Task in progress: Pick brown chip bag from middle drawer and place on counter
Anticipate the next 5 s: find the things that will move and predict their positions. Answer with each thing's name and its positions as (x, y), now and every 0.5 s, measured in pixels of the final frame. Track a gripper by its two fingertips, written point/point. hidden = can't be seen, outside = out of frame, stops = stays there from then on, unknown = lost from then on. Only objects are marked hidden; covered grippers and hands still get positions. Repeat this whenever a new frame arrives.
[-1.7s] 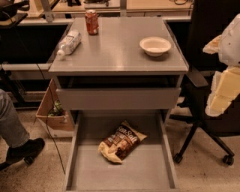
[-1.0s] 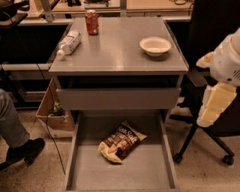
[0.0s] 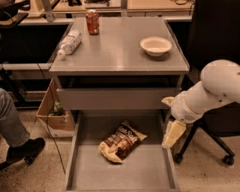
robot gripper: (164, 146)/(162, 101) (159, 150)/(159, 106) (153, 154)/(154, 113) (142, 160)/(142, 122) (134, 161)/(134, 126) (127, 160)/(126, 126) (124, 160)/(124, 127) (123, 160)/(123, 127) (120, 156)/(122, 129) (119, 152)/(122, 132) (121, 148)/(123, 135)

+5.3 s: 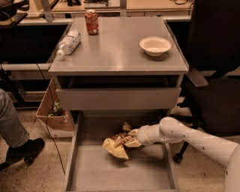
brown chip bag: (124, 142) (132, 135) (139, 129) (145, 123) (151, 117) (149, 104) (145, 83) (142, 64) (137, 45) (125, 40) (119, 39)
robot gripper: (125, 144)/(126, 134) (135, 137)/(137, 127) (143, 130)/(145, 119) (149, 123)/(152, 112) (156, 117)/(158, 105) (154, 103)/(157, 90) (152, 82)/(155, 66) (148, 63)/(151, 47) (141, 44)/(144, 29) (129, 40)/(133, 25) (121, 40)/(125, 26)

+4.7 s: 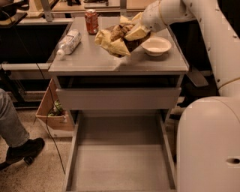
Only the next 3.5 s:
brown chip bag: (121, 38) (117, 40) (113, 42) (111, 44) stops
white paper bowl: (155, 46) (155, 45) (154, 44) (152, 42) (149, 40) stops
robot gripper: (125, 38)/(129, 24) (119, 41)/(124, 27) (114, 43)/(119, 30) (111, 48)/(117, 28) (109, 57)/(117, 19) (123, 60)/(129, 20) (137, 63)/(141, 21) (155, 75)/(160, 28)

